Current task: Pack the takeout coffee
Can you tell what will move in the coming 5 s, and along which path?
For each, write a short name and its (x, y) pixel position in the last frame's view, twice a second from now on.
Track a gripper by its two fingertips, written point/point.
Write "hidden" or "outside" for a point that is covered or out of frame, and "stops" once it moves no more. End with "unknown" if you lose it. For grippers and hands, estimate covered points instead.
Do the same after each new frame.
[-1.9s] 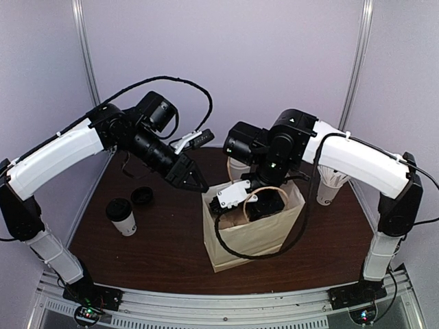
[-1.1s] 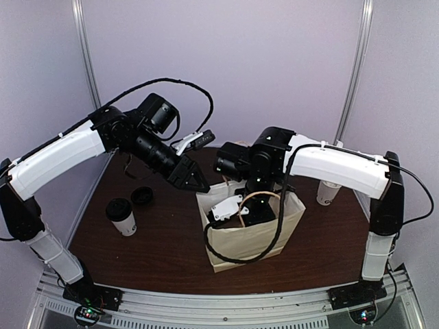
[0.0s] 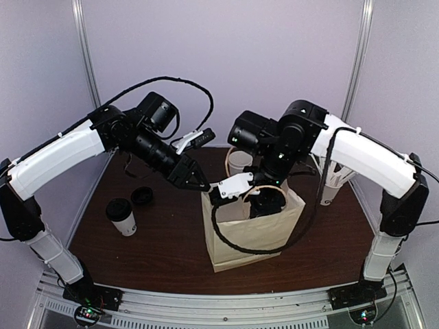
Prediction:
cream paper bag with handles: (250, 226) (286, 264) (309, 307) (307, 299) (305, 285) (307, 289) (305, 285) (300, 274) (291, 257) (254, 219) (254, 217)
brown cardboard cup carrier: hidden hidden (298, 324) hidden hidden (295, 306) hidden hidden hidden hidden hidden
robot's left gripper: (202, 185)/(209, 189) (214, 167)/(222, 173) (230, 168)/(236, 176) (261, 206)/(260, 226) (281, 209)/(284, 228) (290, 229)/(299, 261) (280, 212)/(285, 241) (294, 243)/(295, 248) (268, 214)/(268, 214) (236, 182)/(241, 194) (233, 173)/(240, 184)
robot's right gripper: (254, 221)/(247, 201) (272, 187)/(265, 159) (267, 193)/(260, 166) (287, 162)/(288, 139) (308, 163)/(313, 146) (309, 166)/(316, 150) (310, 169)/(317, 155) (310, 172)/(317, 159) (309, 172)/(316, 160) (309, 174)/(315, 161) (308, 176)/(314, 163)

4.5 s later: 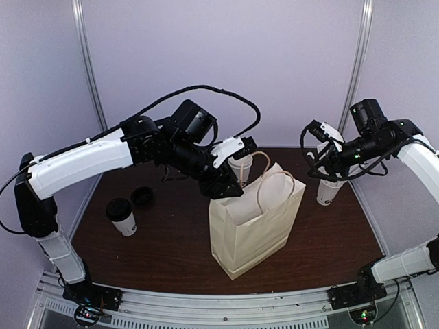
cream paper bag with handles: (254, 219) (254, 217) (251, 216) (250, 216) (243, 209) (245, 226) (247, 244) (243, 225) (240, 207) (239, 204) (238, 200)
brown cardboard cup carrier: hidden hidden hidden hidden (235, 224) (237, 228) (239, 237) hidden hidden hidden hidden
robot's left gripper: (236, 182)/(241, 194) (233, 173)/(240, 184) (225, 157)/(239, 174) (231, 173)/(240, 184) (236, 174)/(236, 174) (244, 208)/(244, 208) (237, 235)/(237, 235) (236, 207)/(236, 208) (230, 172)/(230, 172) (227, 160)/(228, 162) (222, 150)/(228, 158)
robot's right gripper: (309, 174)/(315, 161) (308, 176)/(314, 163) (308, 175)/(314, 163) (308, 176)/(314, 163) (309, 176)/(314, 164) (309, 178)/(315, 166) (309, 178)/(315, 166) (309, 178)/(315, 166) (309, 182)/(315, 169) (306, 174)/(308, 159) (255, 171)/(252, 156)

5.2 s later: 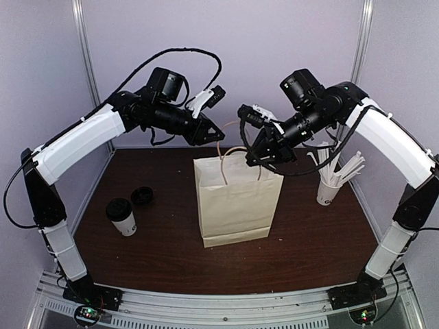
cream paper bag with handles: (238, 199) (241, 187) (236, 170) (237, 172) (237, 174) stops
white coffee cup with black lid: (121, 217) (121, 217) (121, 217) (121, 217) (121, 217) (121, 217) (121, 217) (121, 217) (122, 218) (133, 216) (177, 213)
robot's left gripper: (220, 135)/(224, 138) (227, 113)/(227, 113) (221, 101)/(231, 107) (203, 96)/(219, 105) (134, 152)/(156, 162) (98, 194)/(124, 201) (108, 197)/(131, 202) (108, 199)/(128, 204) (108, 204)/(127, 208) (111, 201)/(128, 204) (168, 192)/(184, 204)
robot's right gripper: (248, 164)/(248, 159) (247, 131)/(247, 131) (240, 129)/(243, 112) (252, 131)/(255, 109) (287, 194)/(286, 173) (288, 219)/(287, 201) (289, 217)/(287, 199) (289, 218)/(287, 199) (289, 217)/(287, 198) (289, 217)/(287, 199) (293, 208)/(294, 192)

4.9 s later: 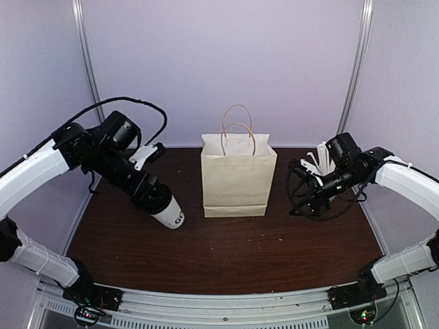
white coffee cup with black lid: (163, 207) (217, 231) (250, 245) stops
robot's left gripper: (147, 190)/(163, 199) (226, 213)/(239, 230) (245, 226)/(257, 243) (243, 224)/(257, 244) (220, 196)/(234, 220) (140, 191)/(159, 211) (136, 193)/(155, 210) (137, 194)/(156, 211) (139, 196)/(157, 213) stops
robot's right gripper: (291, 213)/(291, 196) (300, 191)/(305, 178) (302, 190)/(309, 177) (302, 190)/(308, 177) (298, 209)/(292, 189) (271, 240)/(256, 217) (254, 240)/(244, 217) (258, 250)/(246, 223) (255, 247)/(246, 223) (255, 248)/(246, 228) (255, 250)/(246, 228)

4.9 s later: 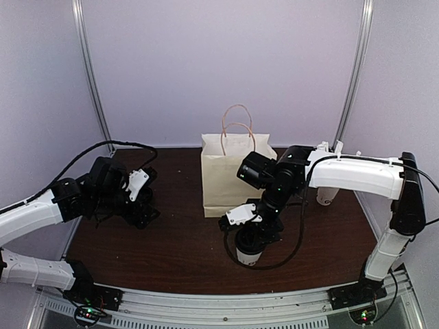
cream paper bag with handles: (237, 175) (237, 175) (237, 175) (237, 175) (238, 177) (241, 184) (244, 191) (240, 196) (248, 210) (250, 215) (250, 225)
brown cardboard cup carrier: hidden hidden hidden hidden hidden hidden (241, 208) hidden (246, 225) (245, 230) (245, 233)
white coffee cup with black lid: (250, 245) (252, 243) (272, 230) (288, 222) (292, 220) (300, 195) (307, 169) (311, 160) (292, 174) (284, 204) (283, 218)
robot's left gripper: (140, 197)/(158, 213) (142, 197)/(160, 214) (176, 120)/(195, 132) (215, 132)/(228, 140) (223, 137)/(228, 140) (228, 139)/(228, 139) (231, 146)/(231, 146) (231, 166)/(231, 166) (235, 176)/(235, 176) (232, 183)/(232, 183) (234, 179)/(242, 198)
robot's right gripper: (255, 250)/(246, 228) (255, 249)/(246, 229) (279, 227)/(272, 205) (303, 221)/(298, 199) (302, 224)/(297, 203) (307, 210)/(303, 189) (328, 169)/(325, 143) (332, 164)/(329, 137) (313, 168)/(307, 143) (303, 205)/(292, 178) (300, 227)/(289, 200)

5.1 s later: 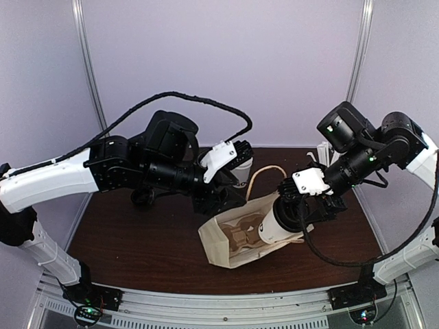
cream paper bag with handles: (250, 228) (249, 230) (250, 240) (257, 247) (253, 238) (255, 241) (254, 241) (264, 248) (258, 243) (256, 241) (254, 241)
brown cardboard cup carrier: (245, 234) (246, 236) (245, 240) (250, 247) (245, 239) (246, 242) (246, 241) hidden (248, 245) stops
white coffee cup with black lid: (283, 219) (276, 214) (273, 232) (283, 240) (277, 228) (279, 228) (276, 228) (278, 240) (271, 235) (271, 229) (273, 225)
robot's left gripper: (237, 183)/(244, 203) (224, 176)/(232, 198) (206, 156)/(221, 177) (206, 160)/(223, 178) (228, 159)/(245, 174) (249, 200)/(265, 221) (195, 169)/(214, 184) (190, 167)/(208, 179) (195, 171)/(212, 183) (247, 167)/(264, 184) (239, 202)/(257, 224)
robot's right gripper: (298, 225)/(287, 198) (288, 220)/(279, 192) (287, 238)/(275, 211) (298, 246)/(285, 219) (292, 235)/(280, 207) (296, 237)/(285, 210) (287, 238)/(277, 211) (297, 250)/(286, 225) (285, 241)/(275, 215) (282, 235)/(274, 209) (285, 235)/(277, 208)

